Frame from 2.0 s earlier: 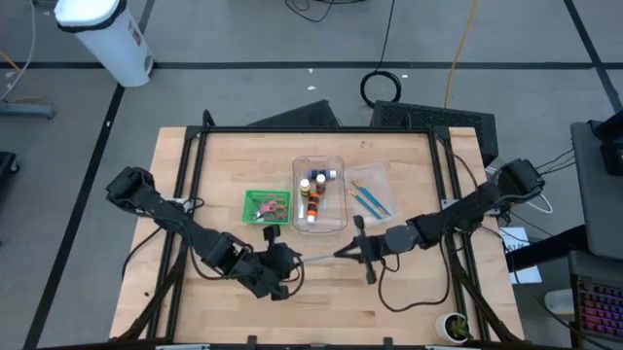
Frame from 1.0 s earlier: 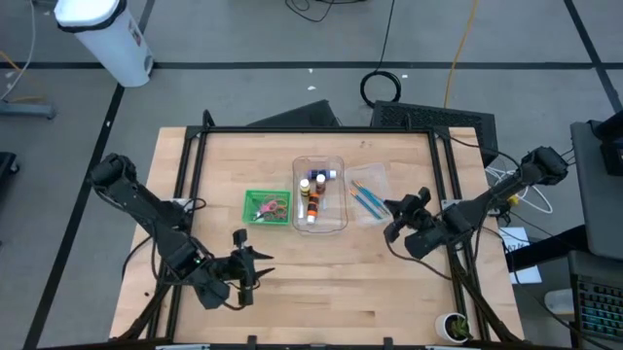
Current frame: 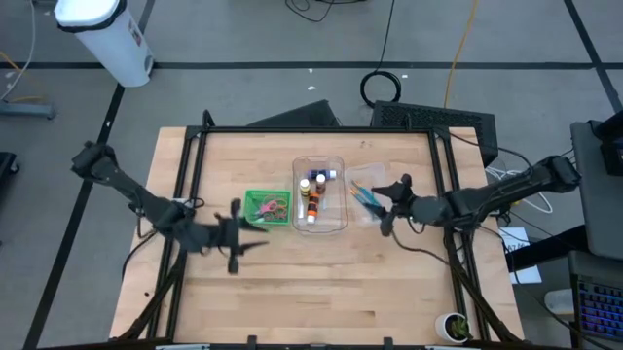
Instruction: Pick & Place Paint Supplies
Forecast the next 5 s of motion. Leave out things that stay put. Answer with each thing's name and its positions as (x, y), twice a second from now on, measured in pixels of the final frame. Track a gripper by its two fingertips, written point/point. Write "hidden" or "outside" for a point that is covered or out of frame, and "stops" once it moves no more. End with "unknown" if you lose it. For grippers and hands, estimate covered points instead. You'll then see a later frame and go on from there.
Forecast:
robot's left gripper: (271, 233)/(271, 244) (246, 195)/(248, 204) (242, 195)/(243, 203) (243, 200)/(243, 208) (242, 200)/(243, 209) stops
robot's right gripper: (364, 200)/(372, 187) (380, 202)/(384, 186) (402, 194)/(405, 178) (403, 197)/(406, 182) (394, 205)/(396, 190) (389, 203)/(392, 188) (387, 209)/(390, 194) stops

